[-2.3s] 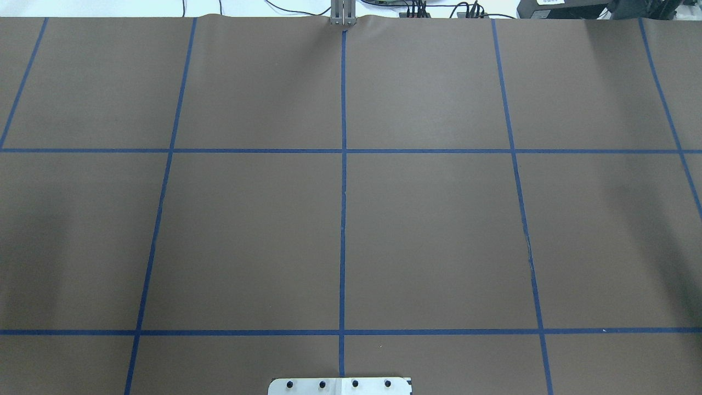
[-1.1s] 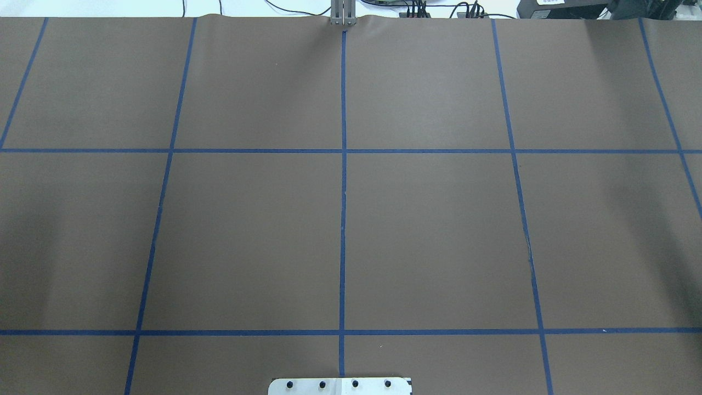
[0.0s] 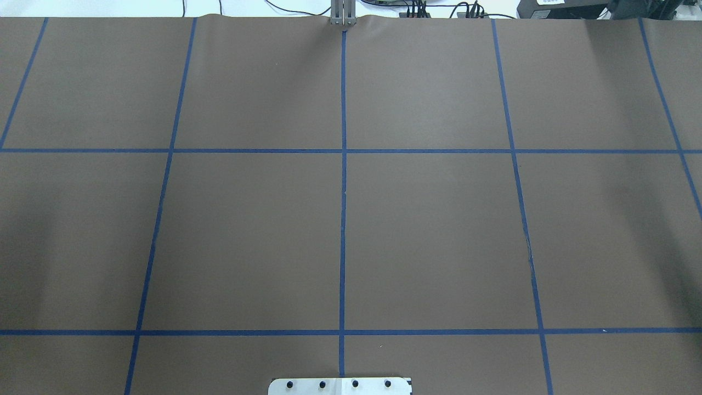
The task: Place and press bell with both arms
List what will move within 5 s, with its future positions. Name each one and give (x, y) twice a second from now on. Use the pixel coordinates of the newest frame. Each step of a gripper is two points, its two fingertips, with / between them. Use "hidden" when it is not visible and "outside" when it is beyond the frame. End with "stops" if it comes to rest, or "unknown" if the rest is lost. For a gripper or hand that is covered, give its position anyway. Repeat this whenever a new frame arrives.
light blue bell: hidden hidden hidden hidden hidden hidden hidden (64, 241) (156, 198) (253, 180) (324, 178)
robot's left gripper: outside outside outside outside outside outside outside (50, 238)/(76, 246) (165, 193)/(194, 197) (278, 172)/(307, 172) (327, 172)/(355, 171)

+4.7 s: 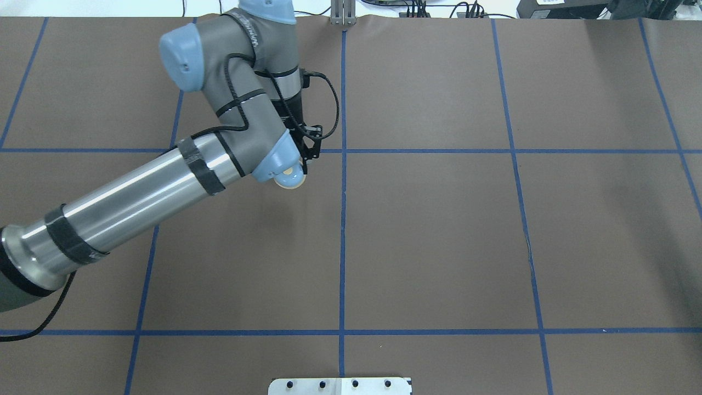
light blue bell: (290, 173) (341, 181) (347, 183) stops
robot's left gripper: (301, 169)/(330, 168) (331, 178)/(359, 176) (326, 179)/(366, 180) (324, 158)/(365, 158) (264, 115)/(307, 117) (118, 101)/(160, 111) outside outside outside outside outside
robot's right gripper: outside outside outside outside (692, 130)/outside (615, 107)/(654, 102) (515, 109)/(557, 106) (430, 131)/(475, 127) (367, 159)/(403, 154) (349, 167)/(351, 166) (347, 171)/(347, 171)

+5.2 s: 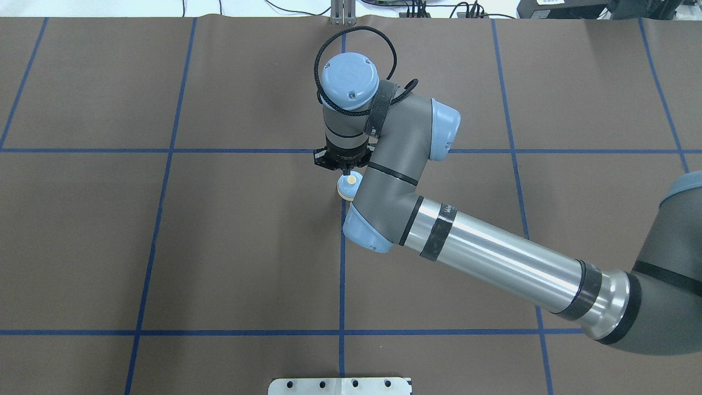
robot's right gripper: (347, 173)/(347, 173) (349, 179)/(349, 179) (351, 182)/(351, 182) (349, 177)/(349, 177) (354, 148)/(366, 147) (411, 109)/(448, 107) (529, 75)/(570, 69) (670, 99)/outside outside outside outside

